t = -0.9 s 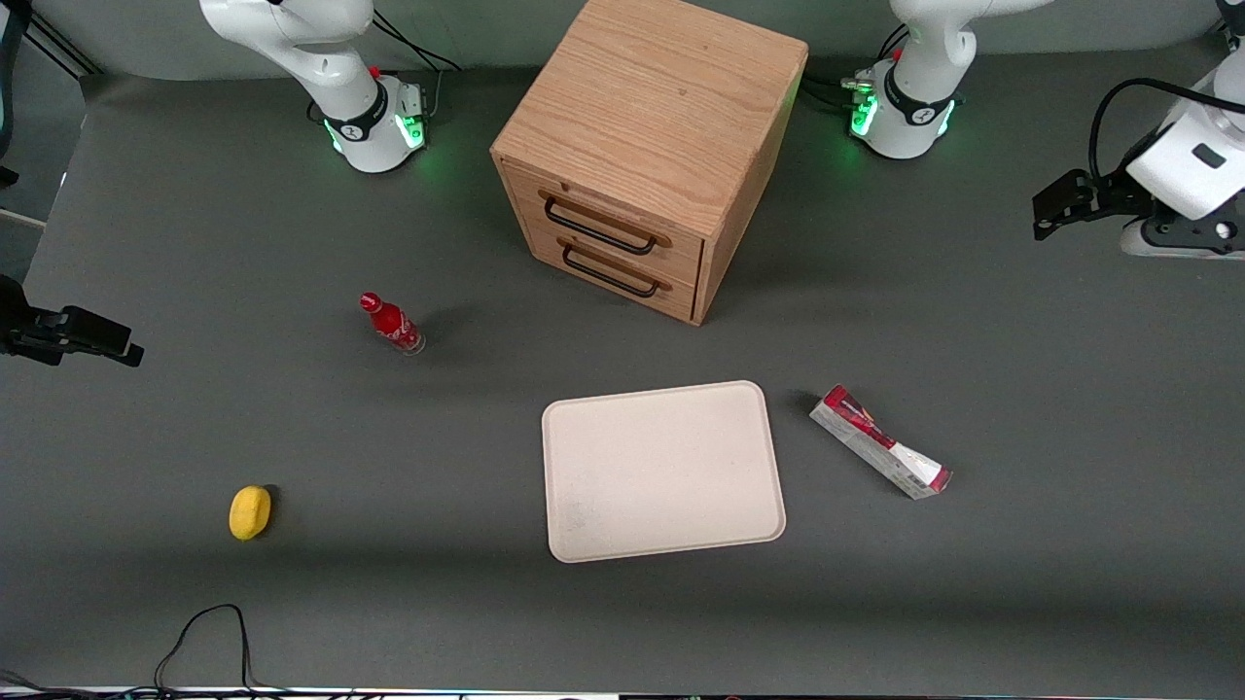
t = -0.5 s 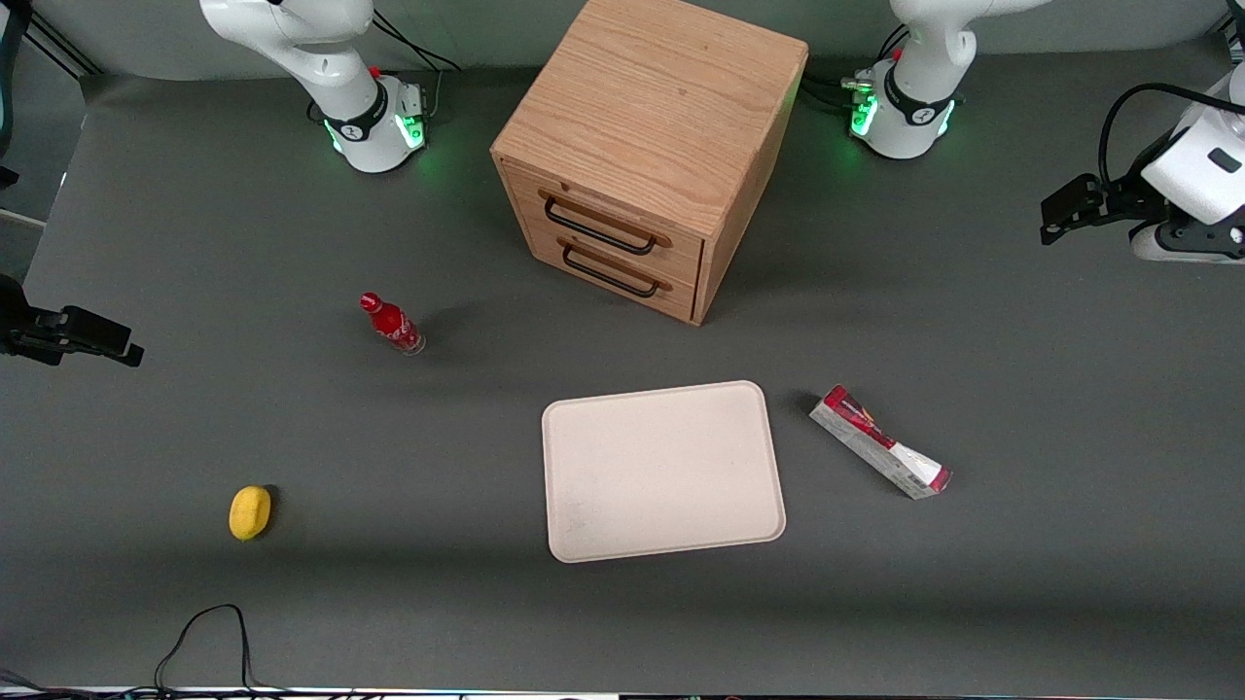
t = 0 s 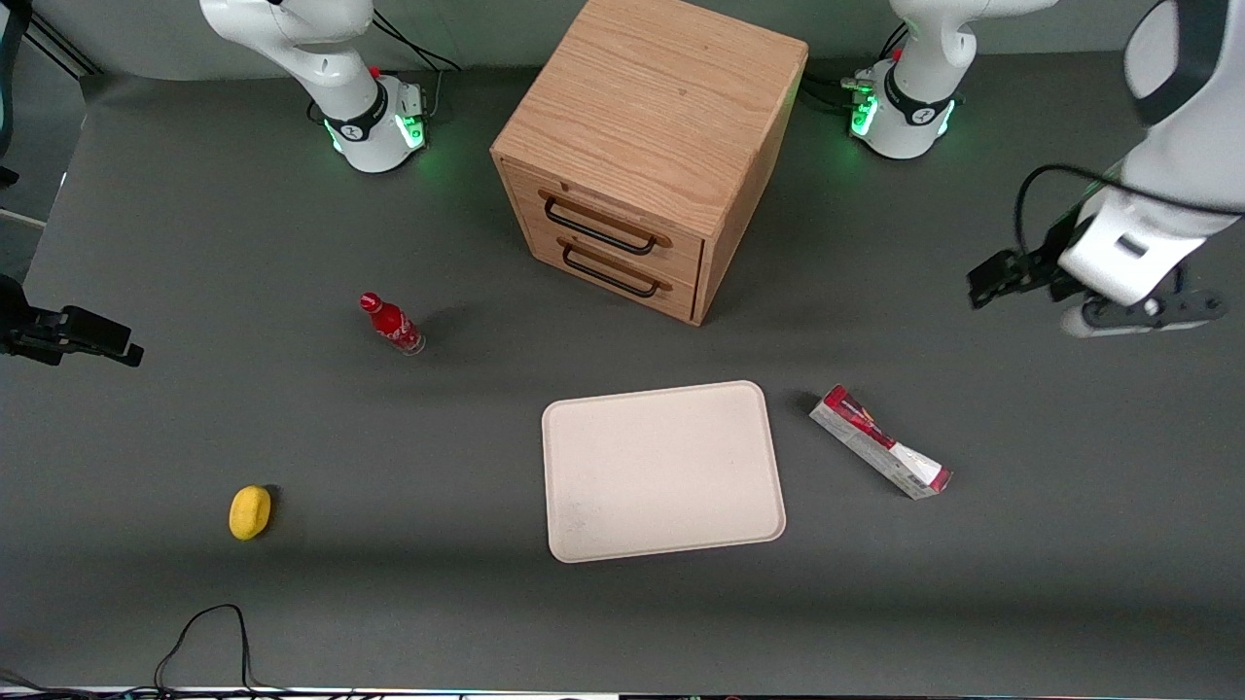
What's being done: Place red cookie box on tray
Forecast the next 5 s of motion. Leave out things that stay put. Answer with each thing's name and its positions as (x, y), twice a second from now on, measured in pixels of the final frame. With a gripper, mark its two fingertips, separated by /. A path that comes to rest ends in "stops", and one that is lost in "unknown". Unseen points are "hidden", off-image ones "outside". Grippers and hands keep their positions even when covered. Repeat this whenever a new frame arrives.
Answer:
red and white cookie box: (879, 441) (879, 441) (879, 441) (890, 441) (909, 441) (915, 439) (836, 425) (759, 411) (758, 430) (757, 449) (759, 455)
gripper: (968, 309)/(1040, 300) (904, 417)/(949, 372) (882, 468)/(912, 419) (869, 468)/(893, 428) (881, 452)/(885, 447) (929, 447)/(935, 442) (878, 431)/(886, 431) (744, 418)/(752, 418) (743, 441)/(749, 440) (748, 456)/(755, 455) (756, 475)/(798, 469)

